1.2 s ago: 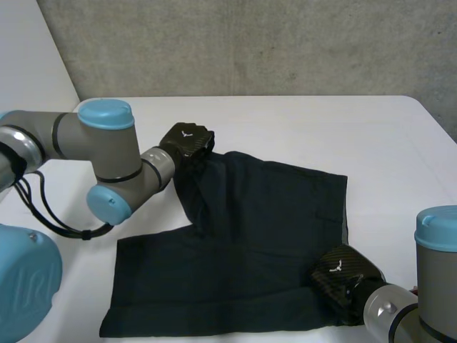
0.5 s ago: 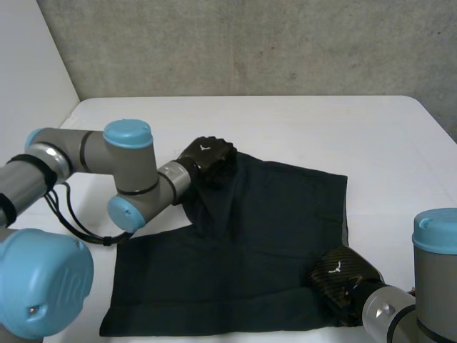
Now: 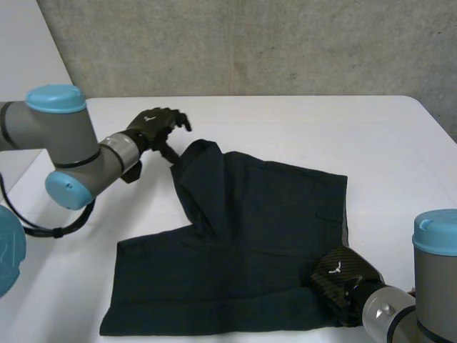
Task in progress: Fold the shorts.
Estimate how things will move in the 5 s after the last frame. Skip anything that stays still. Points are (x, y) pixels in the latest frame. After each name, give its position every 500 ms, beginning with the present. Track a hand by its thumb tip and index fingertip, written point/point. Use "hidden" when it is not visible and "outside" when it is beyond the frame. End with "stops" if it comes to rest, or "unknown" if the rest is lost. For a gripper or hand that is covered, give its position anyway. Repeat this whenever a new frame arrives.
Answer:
dark shorts: (239, 248) (239, 248) (239, 247) (235, 245) (233, 245) (238, 240) (247, 219) (252, 195) (256, 194) (290, 202) (265, 209)
left robot hand: (176, 161)/(189, 130) (182, 180)/(193, 153) (197, 182)/(207, 166) (139, 209)/(149, 192) (121, 216)/(134, 172) (123, 277)/(144, 236) (156, 222)/(169, 203) (185, 151)/(200, 127) (170, 171)/(192, 128) (161, 191)/(177, 132) (166, 171)/(179, 105)
right robot hand: (322, 298)/(311, 279) (321, 299)/(309, 279) (323, 297)/(311, 277) (322, 299)/(311, 279) (323, 296)/(312, 276) (328, 280)/(316, 260) (326, 229)/(315, 211) (327, 164)/(318, 134) (337, 211)/(327, 170) (390, 209)/(378, 182) (310, 208)/(281, 170)

